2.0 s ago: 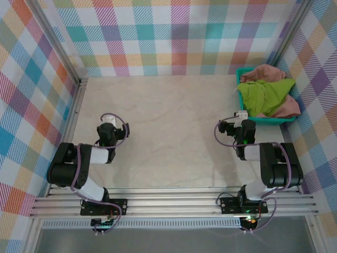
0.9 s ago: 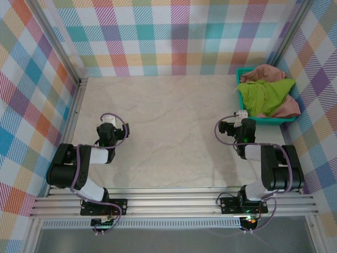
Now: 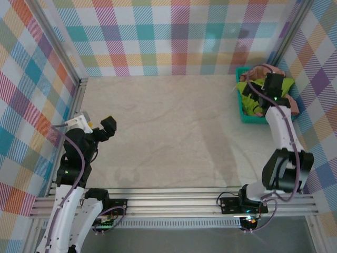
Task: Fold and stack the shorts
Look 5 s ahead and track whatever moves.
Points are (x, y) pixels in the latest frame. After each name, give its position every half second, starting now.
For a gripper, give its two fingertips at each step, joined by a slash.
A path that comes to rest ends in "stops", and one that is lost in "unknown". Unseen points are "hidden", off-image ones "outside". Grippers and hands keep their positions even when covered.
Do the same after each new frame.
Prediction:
lime green shorts: (264, 96) (263, 96) (237, 85) (211, 75) (185, 64) (139, 119) (135, 127) stops
robot's left gripper: (92, 123)/(110, 116) (99, 128)/(116, 124) (101, 136)/(119, 133) (102, 139)/(119, 136) (101, 139)/(119, 136) (101, 139)/(119, 136) (123, 131)/(139, 127) (173, 115)/(187, 121) (173, 117)/(181, 124) (175, 123)/(177, 125) (177, 115)/(178, 115)
robot's right gripper: (249, 89)/(268, 98) (253, 97)/(265, 103) (255, 100)/(255, 100) (251, 74)/(252, 74) (186, 55)/(187, 55) (163, 88)/(176, 82) (183, 119)/(198, 116) (209, 130)/(224, 135) (210, 137)/(224, 142) (209, 139)/(223, 144) (207, 139)/(219, 144)

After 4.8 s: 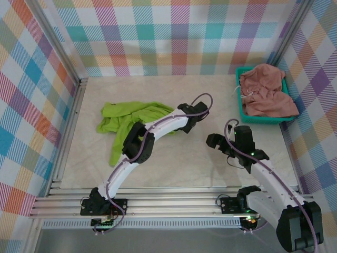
lime green shorts: (137, 126) (140, 127) (141, 129) (139, 129) (137, 126) (135, 123) (133, 87) (154, 88) (159, 104) (165, 119) (165, 119)
robot's left gripper: (178, 123)/(178, 123) (166, 105)/(167, 106) (161, 107)/(162, 107) (158, 103)/(158, 103) (158, 95)/(158, 95) (147, 87)/(147, 87) (112, 52)/(113, 51) (173, 101)/(174, 101) (194, 131)/(210, 136) (133, 128)/(150, 124) (120, 157)/(131, 151)
robot's right gripper: (208, 139)/(221, 145) (195, 134)/(206, 140) (178, 129)/(185, 134) (174, 125)/(179, 129) (171, 125)/(173, 128) (169, 117)/(169, 117) (151, 46)/(152, 46) (178, 51)/(178, 51) (196, 79)/(204, 84) (200, 101)/(212, 106) (215, 134)/(226, 141)

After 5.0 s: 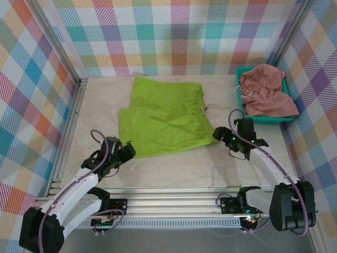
lime green shorts: (165, 119) (165, 119) (165, 119) (164, 118) (164, 118) (164, 117) (163, 116) (166, 109) (161, 102) (157, 94) (155, 75)
robot's left gripper: (120, 157)/(131, 151) (120, 156)/(129, 152) (121, 156)/(126, 153) (123, 154)/(123, 154) (123, 153)/(124, 153) (126, 150)/(126, 150) (127, 148)/(127, 148) (118, 124)/(118, 123) (102, 89)/(102, 89) (88, 52)/(88, 52) (85, 32)/(85, 32)
robot's right gripper: (215, 134)/(225, 141) (214, 137)/(222, 144) (212, 138)/(220, 144) (212, 134)/(217, 138) (213, 130)/(219, 138) (214, 133)/(217, 140) (214, 132)/(214, 134) (217, 115)/(217, 116) (221, 90)/(221, 91) (223, 63)/(223, 64) (203, 32)/(203, 32)

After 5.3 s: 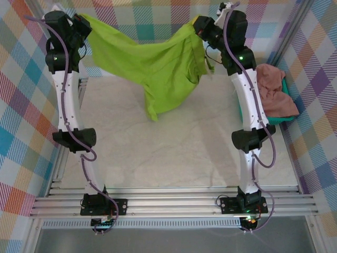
lime green shorts: (153, 64) (156, 90) (160, 113) (163, 125) (161, 136) (160, 136) (162, 133) (162, 129) stops
robot's left gripper: (82, 20)/(82, 20) (75, 5)/(76, 5) (120, 113)/(120, 113) (110, 139)/(110, 138) (94, 145)/(109, 134) (116, 140)/(130, 130) (121, 151)/(136, 143) (119, 146)/(133, 137) (106, 137)/(121, 126) (103, 169)/(117, 155) (111, 175)/(120, 166)
robot's right gripper: (196, 20)/(196, 20) (201, 37)/(201, 37) (205, 114)/(205, 114) (211, 148)/(212, 149) (211, 149)/(223, 154) (190, 111)/(203, 118) (189, 104)/(201, 110) (190, 98)/(202, 105) (196, 93)/(209, 100) (208, 132)/(223, 139) (212, 145)/(223, 152)

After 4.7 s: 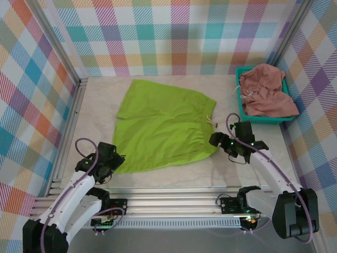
lime green shorts: (163, 128) (163, 128) (162, 127) (162, 126) (164, 125) (166, 125) (165, 128) (167, 120) (168, 115) (170, 112) (170, 113)
robot's left gripper: (104, 174)/(118, 161) (112, 175)/(118, 169) (117, 168)/(117, 167) (118, 164)/(118, 164) (112, 150)/(112, 150) (96, 140)/(96, 140) (111, 112)/(111, 112) (122, 92)/(122, 92) (128, 87)/(128, 87) (122, 85)/(134, 74) (137, 101)/(148, 90)
robot's right gripper: (211, 140)/(224, 148) (211, 145)/(222, 152) (211, 145)/(220, 151) (210, 147)/(215, 151) (215, 146)/(216, 146) (220, 141)/(221, 142) (221, 132)/(221, 133) (221, 120)/(221, 121) (219, 110)/(220, 112) (220, 88)/(227, 102) (191, 95)/(201, 107)

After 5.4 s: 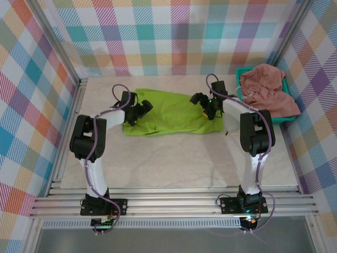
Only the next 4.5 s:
lime green shorts: (170, 113) (165, 128) (160, 135) (160, 135) (160, 135) (159, 135) (158, 133) (171, 131) (184, 128) (192, 126)
robot's left gripper: (138, 119)/(150, 108) (126, 137)/(138, 125) (115, 126)/(129, 115) (145, 135)/(159, 128) (147, 146)/(162, 140) (149, 143)/(163, 137) (142, 140)/(157, 134) (128, 137)/(144, 130) (126, 142)/(142, 135) (124, 147)/(140, 139)
robot's right gripper: (192, 103)/(203, 114) (191, 119)/(203, 129) (199, 111)/(215, 117) (208, 128)/(221, 132) (205, 129)/(215, 133) (202, 132)/(210, 135) (207, 132)/(207, 132) (222, 115)/(223, 115) (227, 99)/(228, 99) (201, 104)/(202, 103)

